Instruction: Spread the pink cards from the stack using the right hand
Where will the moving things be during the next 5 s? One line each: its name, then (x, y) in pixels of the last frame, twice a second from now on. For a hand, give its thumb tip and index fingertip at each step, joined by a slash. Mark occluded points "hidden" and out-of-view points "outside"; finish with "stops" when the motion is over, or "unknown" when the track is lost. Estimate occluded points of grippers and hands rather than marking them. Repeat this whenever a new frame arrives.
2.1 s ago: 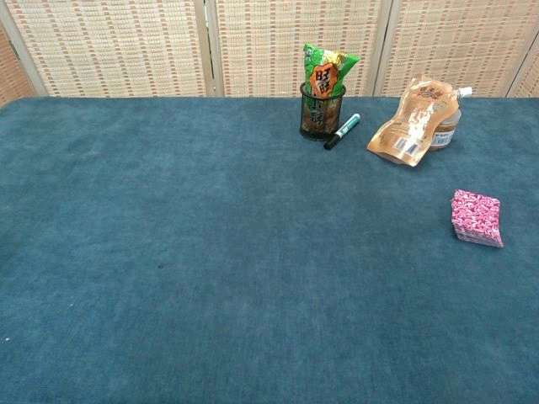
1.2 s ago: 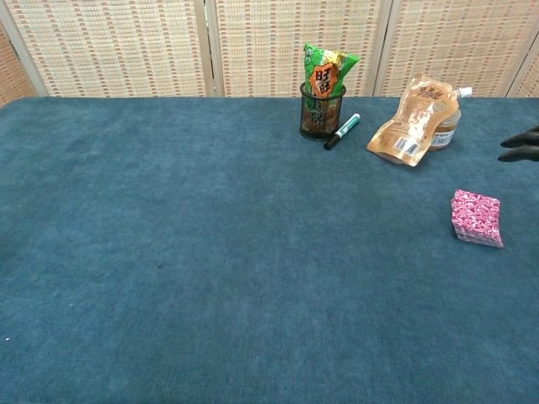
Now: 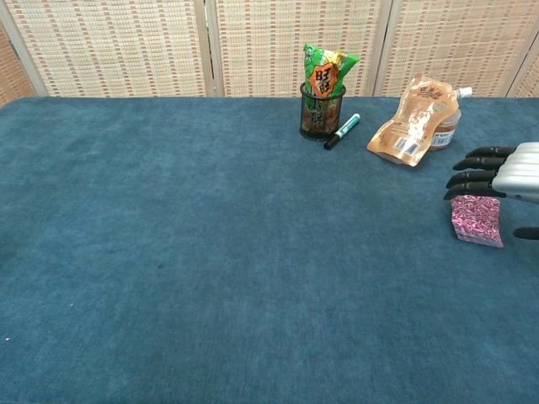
pink patterned card packet: (476, 213) (476, 213) (474, 214) (476, 215) (478, 217) (475, 211) (448, 210) (417, 235) stops
right robot hand: (514, 233)/(444, 199) (500, 234)/(439, 204) (498, 231)/(440, 204) (497, 231)/(448, 208) (499, 231)/(451, 210) (497, 225)/(449, 203) (472, 225)/(421, 200) (441, 243)/(382, 214) (477, 233)/(398, 194) (528, 218)/(445, 183) (513, 231)/(440, 200)

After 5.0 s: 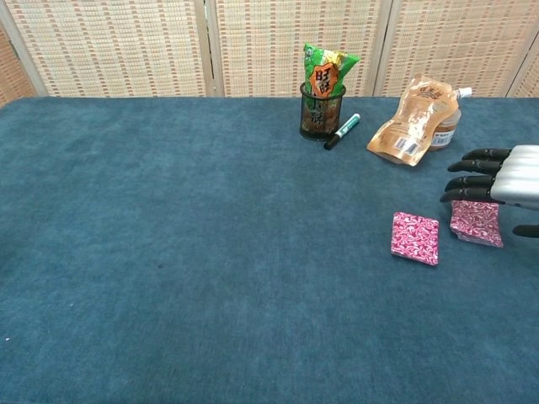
pink patterned card packet: (476, 218) (476, 218) (474, 219) (477, 219) (479, 219) (480, 219) (480, 215) (478, 210) (482, 220) (509, 274) (498, 287)
right robot hand: (513, 231)/(440, 200) (500, 235)/(440, 210) (498, 233)/(445, 213) (499, 232)/(449, 213) (498, 232)/(450, 214) (496, 232)/(449, 214) (496, 228)/(448, 210) (495, 223)/(446, 205) (505, 231)/(445, 204) (537, 287)/(466, 258) (534, 292)/(451, 264)

